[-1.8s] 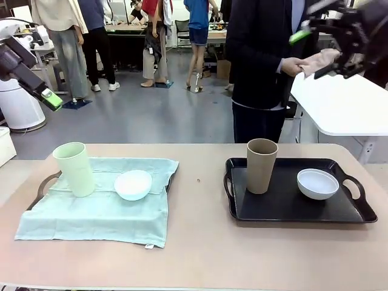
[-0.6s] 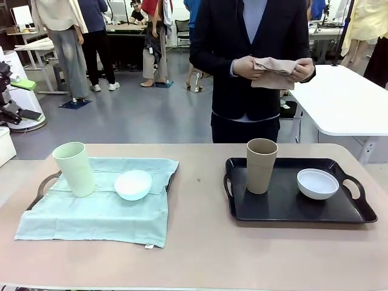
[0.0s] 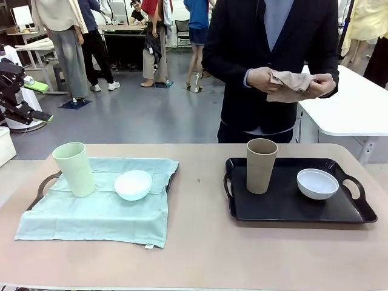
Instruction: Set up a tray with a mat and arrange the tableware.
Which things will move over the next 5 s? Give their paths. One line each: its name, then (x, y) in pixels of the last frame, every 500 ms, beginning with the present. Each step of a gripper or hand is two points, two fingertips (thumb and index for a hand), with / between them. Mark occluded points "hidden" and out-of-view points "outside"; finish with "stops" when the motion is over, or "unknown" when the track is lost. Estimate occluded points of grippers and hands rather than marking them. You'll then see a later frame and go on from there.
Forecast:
beige cloth mat: (290, 86) (287, 88) (298, 91) (309, 93) (304, 95) (290, 96) (273, 96) (266, 96) (271, 101) (275, 104) (268, 102)
hand on the left: (276, 72)/(281, 85) (272, 73)/(278, 87) (283, 76)/(287, 90) (293, 78)/(295, 94) (292, 76)/(294, 90) (283, 69)/(287, 81) (278, 66)/(282, 76) (278, 66)/(282, 77) (278, 67)/(283, 80) (276, 66)/(282, 80) (269, 58)/(275, 69)
hand on the right: (313, 76)/(308, 84) (304, 76)/(300, 83) (321, 78)/(315, 85) (338, 81)/(330, 87) (335, 89)/(330, 96) (320, 100)/(318, 109) (285, 62)/(288, 77) (279, 63)/(282, 79) (279, 65)/(284, 79) (280, 69)/(285, 81) (286, 81)/(288, 94)
robot's left gripper: (46, 92)/(51, 119) (46, 91)/(50, 118) (46, 91)/(50, 118) (46, 91)/(50, 118) (46, 91)/(50, 118) (47, 91)/(52, 117) (126, 78)/(119, 89) (187, 137)/(179, 127) (195, 145)/(189, 133) (217, 144)/(210, 128) (227, 170)/(229, 151)
robot's right gripper: outside outside outside outside outside outside outside outside outside outside/(371, 125) outside/(351, 145)

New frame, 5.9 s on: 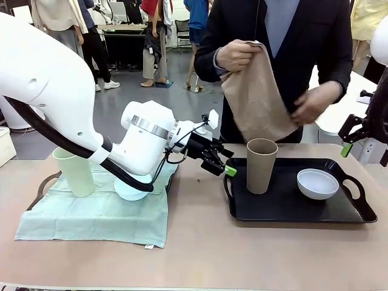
brown cup: (261, 166) (262, 166) (262, 166) (263, 166) (263, 165) (264, 165) (264, 164) (265, 163) (265, 162) (264, 158) (268, 127)
pale gray bowl: (318, 184) (318, 184) (318, 184) (318, 184) (318, 184) (318, 184) (320, 182) (323, 179) (318, 176) (316, 176) (336, 135)
beige cloth mat: (257, 98) (259, 102) (260, 107) (264, 103) (264, 97) (257, 88) (255, 90) (253, 96) (259, 102) (270, 90) (271, 74)
hand on the left: (256, 44)/(262, 50) (264, 50)/(268, 56) (272, 56)/(274, 62) (262, 50)/(255, 58) (243, 47)/(233, 55) (213, 48)/(205, 54) (231, 40)/(226, 47) (262, 30)/(258, 38) (276, 49)/(273, 57) (250, 85)/(246, 90) (219, 42)/(215, 49)
hand on the right: (295, 103)/(292, 116) (285, 79)/(282, 88) (276, 54)/(273, 61) (289, 46)/(282, 53) (302, 38)/(293, 46) (315, 30)/(308, 37) (309, 48)/(309, 53) (298, 72)/(306, 76) (276, 50)/(272, 57) (296, 25)/(292, 36) (330, 16)/(326, 20)
robot's left gripper: (233, 172)/(232, 155) (247, 181)/(246, 164) (254, 171)/(251, 154) (261, 178)/(259, 160) (261, 178)/(259, 160) (262, 179)/(260, 161) (265, 177)/(264, 172) (265, 177)/(264, 168) (265, 177)/(263, 167) (264, 174)/(261, 160) (268, 144)/(264, 129)
robot's right gripper: (383, 166)/(345, 157) (373, 172)/(338, 164) (363, 183)/(330, 176) (354, 183)/(324, 176) (352, 183)/(322, 176) (350, 185)/(321, 179) (336, 190)/(328, 189) (331, 190)/(331, 190) (332, 183)/(330, 183) (332, 182)/(330, 182) (355, 139)/(352, 139)

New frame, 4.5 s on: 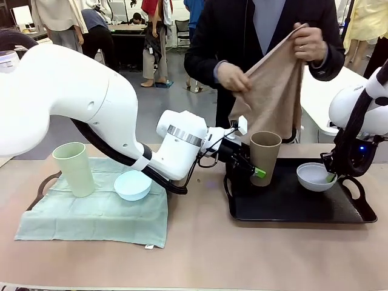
brown cup: (264, 158) (268, 127) (268, 121) (269, 116) (269, 113) (269, 113) (269, 113) (269, 113) (269, 113) (269, 116) (267, 139)
pale gray bowl: (316, 176) (336, 135) (342, 127) (348, 120) (351, 115) (351, 115) (351, 115) (351, 115) (351, 115) (344, 124) (332, 150)
beige cloth mat: (270, 90) (271, 74) (281, 113) (292, 152) (300, 181) (303, 194) (305, 202) stops
hand on the left: (250, 85)/(246, 90) (219, 42)/(215, 49) (227, 98)/(225, 106) (234, 154)/(236, 164) (239, 189)/(240, 202) (240, 192)/(235, 210) (231, 173)/(225, 190) (207, 119)/(209, 129) (210, 120)/(212, 129) (219, 135)/(216, 144) outside
hand on the right: (296, 25)/(292, 36) (330, 16)/(326, 20) (342, 79)/(346, 90) (353, 142)/(365, 160) (360, 185)/(378, 207) (362, 200)/(382, 219) (364, 209)/(384, 226) outside (310, 106)/(319, 113) (308, 134)/(314, 141) (300, 142)/(305, 149)
robot's left gripper: (264, 174)/(261, 160) (268, 144)/(264, 129) (269, 131)/(265, 115) (269, 135)/(264, 119) (269, 134)/(265, 118) (269, 134)/(265, 118) (269, 134)/(265, 118) (269, 134)/(265, 118) (269, 134)/(265, 118) (269, 135)/(264, 119) (264, 170)/(262, 153)
robot's right gripper: (332, 182)/(330, 182) (355, 139)/(352, 139) (371, 119)/(368, 118) (369, 121)/(366, 121) (369, 121)/(366, 121) (369, 121)/(366, 121) (369, 121)/(366, 121) (369, 121)/(366, 121) (369, 121)/(366, 121) (365, 125)/(363, 125) (340, 162)/(337, 162)

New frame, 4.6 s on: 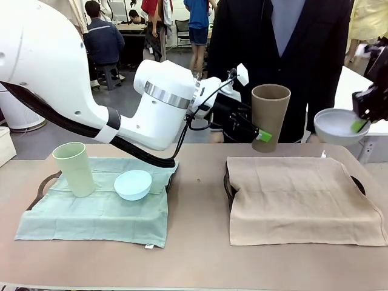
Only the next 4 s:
brown cup: (269, 117) (267, 145) (266, 162) (267, 166) (268, 170) stops
pale gray bowl: (342, 126) (330, 156) (322, 175) (321, 181) (320, 188) stops
hand on the right: (307, 141)/(313, 148) (299, 142)/(303, 149) (292, 142)/(296, 149) (292, 142)/(296, 149) (298, 142)/(303, 149) (303, 144)/(307, 150) stops
robot's left gripper: (268, 138)/(264, 123) (264, 175)/(262, 159) (264, 179)/(263, 163) (265, 184)/(266, 166) (264, 188)/(266, 168) (260, 187)/(260, 170) (246, 187)/(244, 172) (220, 166)/(213, 150) (213, 157)/(201, 141)
robot's right gripper: (359, 131)/(356, 131) (338, 168)/(336, 168) (336, 178)/(334, 178) (335, 185)/(332, 185) (337, 192)/(327, 191) (351, 183)/(328, 184) (372, 172)/(345, 172) outside/(376, 152) outside/(379, 149)

